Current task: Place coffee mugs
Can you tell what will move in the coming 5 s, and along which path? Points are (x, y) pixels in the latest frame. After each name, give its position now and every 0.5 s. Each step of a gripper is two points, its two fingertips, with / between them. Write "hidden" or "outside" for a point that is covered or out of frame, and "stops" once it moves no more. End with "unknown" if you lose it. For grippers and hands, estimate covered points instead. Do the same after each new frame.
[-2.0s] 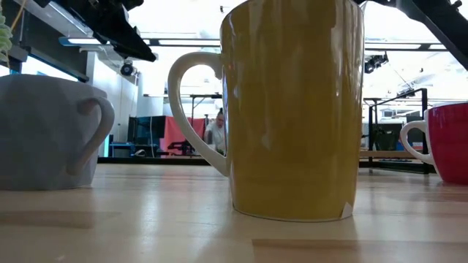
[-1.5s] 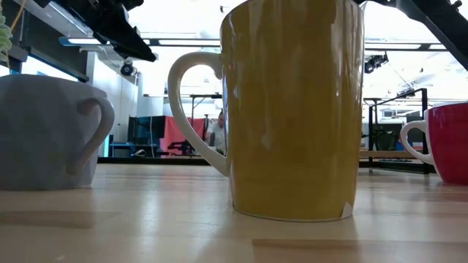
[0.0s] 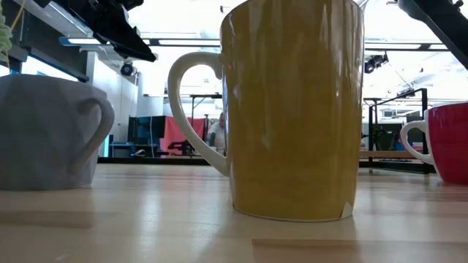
robot's right gripper: (292, 99)/(292, 99) (307, 117)/(307, 117) (308, 132)/(308, 132) (298, 132)/(298, 132) (290, 131)/(290, 131) (283, 129)/(283, 129) (286, 130)/(286, 130) (281, 128)/(281, 128) (276, 127)/(276, 127) (273, 126)/(273, 126) (272, 126)/(272, 126)

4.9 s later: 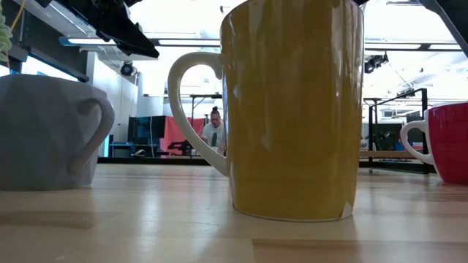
robot's left gripper: (159, 55)/(155, 50) (159, 55)/(155, 50) (159, 56)/(155, 51) (160, 55)/(155, 50) (159, 56)/(155, 50) (166, 47)/(161, 43) (134, 45)/(127, 38) (62, 80)/(52, 73) (18, 118)/(3, 116) (23, 146)/(8, 146) (34, 152)/(33, 152)
robot's right gripper: (272, 126)/(272, 126) (283, 129)/(283, 129) (286, 81)/(286, 81) outside (347, 33)/(347, 33) (343, 38)/(343, 38) (341, 57)/(341, 57) stops

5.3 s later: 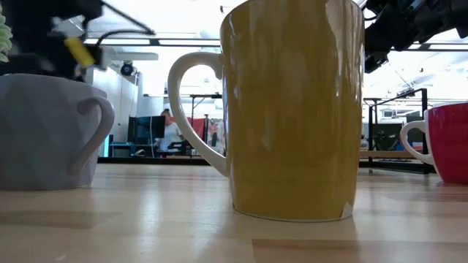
orange mug: hidden (152, 65) (223, 29) hidden hidden hidden hidden hidden hidden hidden hidden
robot's left gripper: (69, 131)/(69, 131) (189, 48)/(189, 48) (247, 38)/(247, 38) (290, 49)/(290, 49) (300, 79)/(300, 79) (309, 76)/(309, 76) (315, 114)/(315, 114) (298, 135)/(298, 135) (299, 152)/(299, 152) (300, 149)/(300, 150) (302, 117)/(302, 117)
robot's right gripper: (344, 61)/(344, 61) (342, 62)/(342, 62) (350, 45)/(350, 45) (370, 37)/(370, 37) (394, 12)/(394, 12) (377, 32)/(377, 32) (380, 44)/(380, 44) (380, 44)/(380, 44) (380, 43)/(380, 43) (382, 43)/(382, 43) (383, 45)/(383, 45)

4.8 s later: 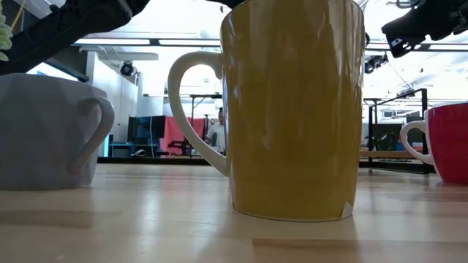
robot's left gripper: (302, 136)/(302, 137) (300, 64)/(299, 59) outside (176, 16)/(169, 4) (153, 36)/(147, 27) (174, 49)/(169, 42) (185, 62)/(180, 57) (183, 65)/(178, 59) (183, 66)/(178, 60) (180, 69)/(176, 63) (177, 75)/(171, 69)
robot's right gripper: (383, 45)/(383, 45) (387, 43)/(387, 43) (371, 55)/(369, 56) (341, 30)/(333, 39) (314, 53)/(309, 60) (306, 97)/(302, 101) (295, 127)/(293, 128) (287, 148)/(284, 148) (282, 157)/(280, 156) (272, 159)/(272, 159) (270, 90)/(270, 90)

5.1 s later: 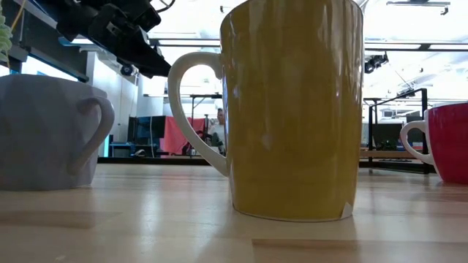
robot's right gripper: (274, 81)/(274, 81) (283, 76)/(283, 76) (299, 96)/(299, 96) (304, 122)/(304, 122) (302, 128)/(302, 128) (305, 129)/(305, 129) (307, 130)/(307, 130) (303, 141)/(303, 141) (298, 141)/(299, 141) (293, 140)/(298, 141) (288, 131)/(293, 132)

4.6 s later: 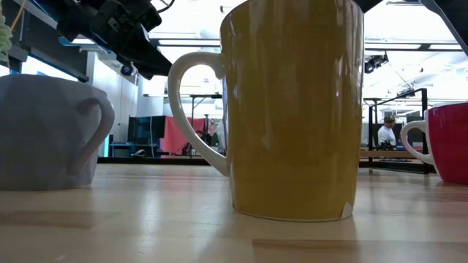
robot's left gripper: (177, 74)/(172, 67) (177, 74)/(172, 67) (177, 74)/(172, 67) (178, 76)/(174, 70) (181, 71)/(178, 65) (191, 53)/(187, 48) (167, 69)/(163, 63) (113, 65)/(107, 53) (87, 116)/(82, 110) (76, 140)/(68, 136) (87, 150)/(82, 150)
robot's right gripper: (293, 140)/(298, 141) (288, 125)/(293, 125) (289, 90)/(293, 90) (310, 36)/(312, 38) (332, 6)/(330, 11) (338, 83)/(337, 86) (321, 84)/(320, 87) stops

